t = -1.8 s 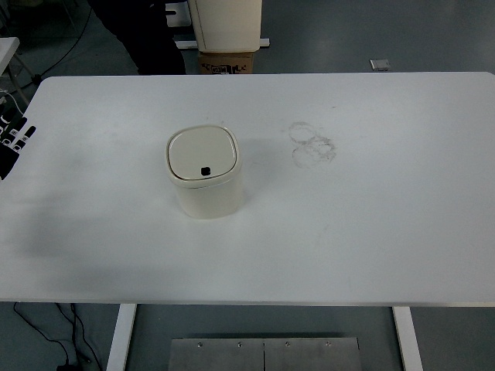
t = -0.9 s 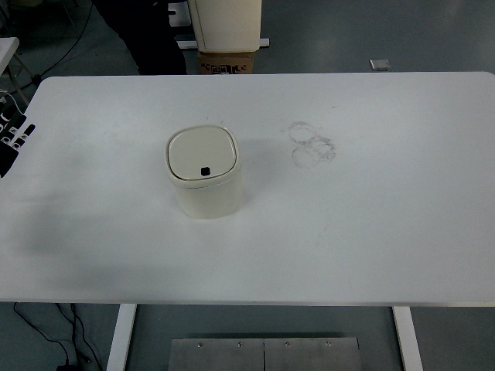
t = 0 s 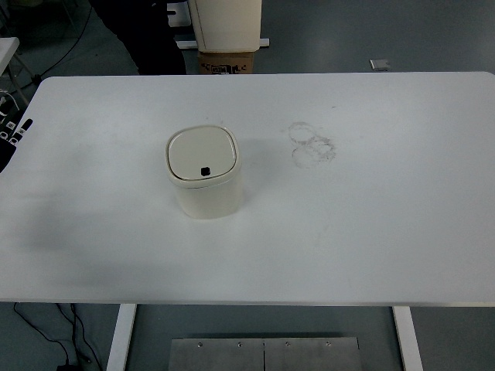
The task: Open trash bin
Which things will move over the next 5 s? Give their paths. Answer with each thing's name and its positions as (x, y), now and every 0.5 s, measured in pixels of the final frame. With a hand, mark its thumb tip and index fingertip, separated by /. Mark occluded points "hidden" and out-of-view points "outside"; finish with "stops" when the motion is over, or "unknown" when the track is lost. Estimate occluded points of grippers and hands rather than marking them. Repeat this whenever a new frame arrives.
black and white robot hand: (22, 112)/(31, 121) (23, 109)/(32, 118) (44, 94)/(52, 104) (51, 83)/(57, 95) (56, 76)/(60, 88) (82, 85)/(83, 95) (102, 101)/(104, 89) (128, 125)/(129, 104) (155, 152)/(159, 125) (167, 169)/(172, 140) (172, 182)/(178, 151)

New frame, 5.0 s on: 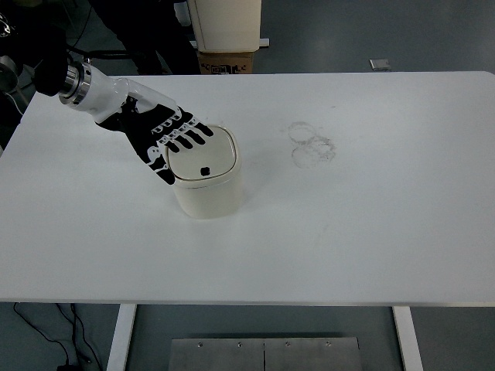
cream trash bin lid: (202, 153) (202, 153) (202, 153) (203, 154) (204, 155) (204, 155) (203, 149) (197, 123) (194, 112) stops
black and white robot hand: (172, 182)/(178, 151) (175, 194)/(181, 162) (179, 202)/(185, 171) (182, 205)/(187, 173) (184, 206)/(189, 174) (183, 206)/(189, 175) (182, 191)/(186, 159) (143, 111)/(146, 87) (78, 70)/(81, 61) outside outside

